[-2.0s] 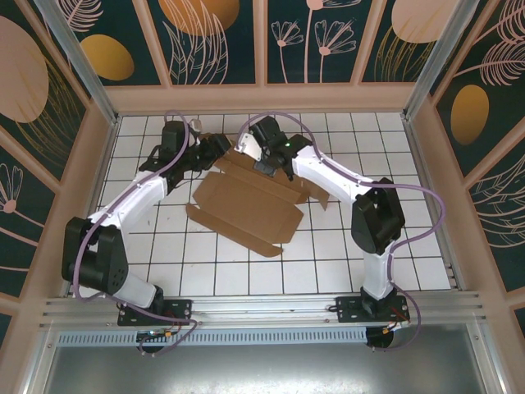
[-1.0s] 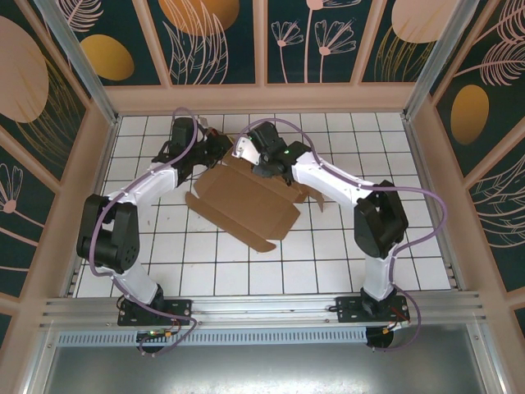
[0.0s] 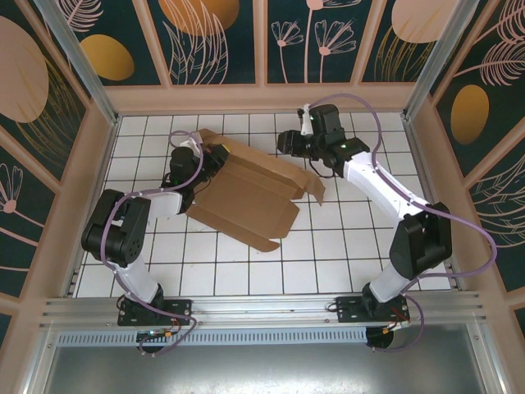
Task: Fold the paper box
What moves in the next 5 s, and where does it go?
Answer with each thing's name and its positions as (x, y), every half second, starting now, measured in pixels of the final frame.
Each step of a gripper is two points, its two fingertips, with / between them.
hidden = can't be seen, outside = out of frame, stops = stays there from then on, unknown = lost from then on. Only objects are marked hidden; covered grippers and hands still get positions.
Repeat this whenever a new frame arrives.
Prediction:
brown cardboard box: (248, 189) (246, 188) (245, 187) (244, 183) (244, 180) (244, 178) (244, 178) (247, 177) stops
robot's left gripper: (227, 148)/(228, 148) (224, 146)/(224, 146) (223, 146)/(223, 146) (218, 146)/(218, 145) (216, 144)/(216, 144) (215, 138)/(216, 138) (216, 138)/(216, 138) (218, 138)/(218, 138) (222, 140)/(222, 140) (222, 140)/(222, 140) (223, 135)/(223, 135)
robot's right gripper: (280, 141)/(290, 143) (291, 149)/(300, 158) (282, 160)/(291, 169) (280, 146)/(284, 152) (296, 142)/(309, 146) (287, 178)/(297, 181) (290, 167)/(296, 169) (293, 164)/(293, 164) (289, 164)/(293, 165) (281, 168)/(291, 170) (322, 148)/(336, 146)

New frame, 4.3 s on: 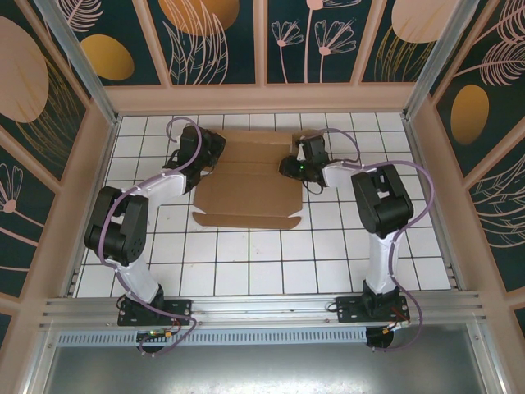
brown cardboard box: (249, 177) (249, 177) (248, 176) (248, 176) (245, 179) (243, 184) (241, 188) (239, 192) stops
robot's left gripper: (222, 140)/(222, 140) (222, 137)/(222, 136) (224, 135)/(224, 134) (221, 134)/(221, 133) (219, 135)/(219, 134) (219, 138)/(219, 138) (217, 147)/(217, 147) (218, 151)/(218, 151) stops
robot's right gripper: (281, 168)/(288, 170) (310, 155)/(319, 155) (315, 137)/(328, 131) (309, 147)/(310, 146) (298, 150)/(300, 150) (283, 163)/(288, 163) (279, 178)/(287, 175) (275, 187)/(289, 180) (296, 162)/(309, 156) (288, 189)/(302, 177) (280, 173)/(293, 164)

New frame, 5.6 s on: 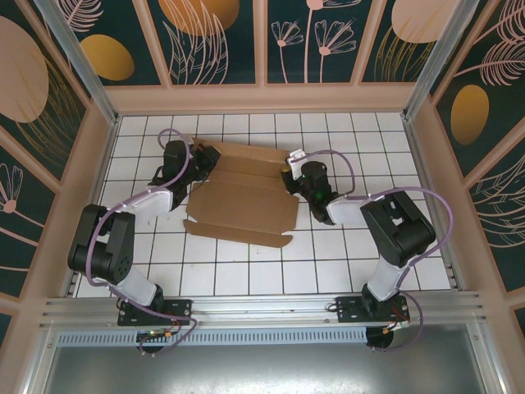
brown cardboard box: (243, 192) (247, 193) (248, 192) (250, 192) (254, 193) (255, 197) stops
robot's left gripper: (219, 153)/(219, 152) (220, 155)/(220, 154) (220, 155)/(220, 155) (219, 162)/(224, 154) (201, 164)/(212, 157) (205, 153)/(218, 148) (209, 158)/(220, 153) (217, 158)/(219, 156) (202, 158)/(202, 158) (210, 188)/(210, 188) (207, 176)/(207, 176)
robot's right gripper: (286, 169)/(293, 166) (291, 167)/(293, 166) (291, 162)/(293, 162) (296, 164)/(298, 164) (301, 166)/(302, 166) (302, 169)/(303, 169) stops

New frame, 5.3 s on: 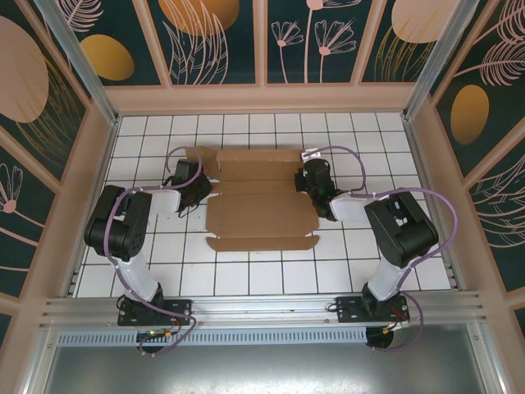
brown cardboard box: (258, 197) (258, 197) (260, 197) (262, 195) (265, 196) (266, 197) (265, 199) (266, 197) (267, 198) (270, 199) (272, 200)
robot's left gripper: (205, 187)/(205, 187) (201, 186)/(201, 186) (211, 181)/(211, 180) (225, 184)/(226, 183) (201, 155)/(204, 154) (181, 170)/(185, 168) (191, 169)/(197, 168) (204, 167)/(211, 166) (217, 169)/(224, 170) (222, 171)/(229, 173) (226, 171)/(233, 175)

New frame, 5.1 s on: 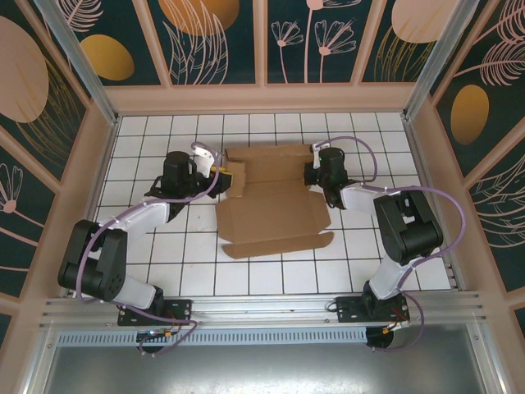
brown cardboard box: (272, 200) (266, 196) (258, 195) (258, 196) (259, 197) (261, 198) (263, 201) stops
robot's left gripper: (225, 170)/(232, 175) (225, 171)/(232, 175) (214, 164)/(223, 168) (216, 164)/(225, 168) (216, 165)/(222, 169) (208, 161)/(218, 166) (219, 164)/(228, 169) (193, 157)/(203, 160) (194, 175)/(203, 178) (207, 171)/(216, 176) (218, 171)/(227, 178)

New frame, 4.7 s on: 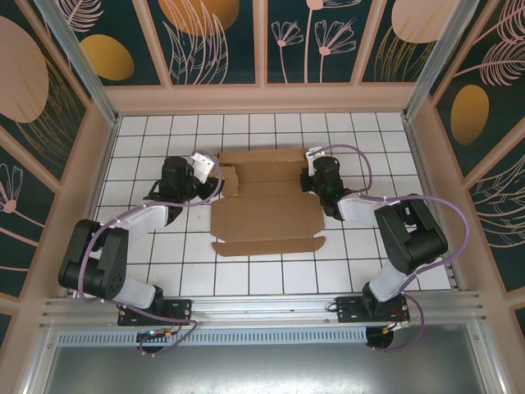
brown cardboard box: (266, 202) (266, 202) (265, 201) (262, 201) (261, 200) (259, 196) (262, 197) (262, 194) (254, 192) (257, 201) (258, 207)
robot's left gripper: (213, 172)/(222, 178) (219, 170)/(228, 177) (219, 167)/(230, 174) (219, 165)/(221, 166) (216, 162)/(217, 162) (213, 155)/(215, 155) (222, 161)/(225, 162) (222, 169)/(226, 169) (218, 163)/(218, 163) (217, 169)/(221, 170) (218, 169)/(223, 170)
robot's right gripper: (307, 168)/(308, 167) (306, 168)/(308, 168) (307, 169)/(308, 168) (305, 169)/(307, 169) (305, 169)/(306, 168) (303, 164)/(305, 164) (309, 168)/(310, 168) (310, 167)/(312, 167) (303, 172)/(305, 172) (303, 180)/(305, 180) (306, 178)/(307, 178)

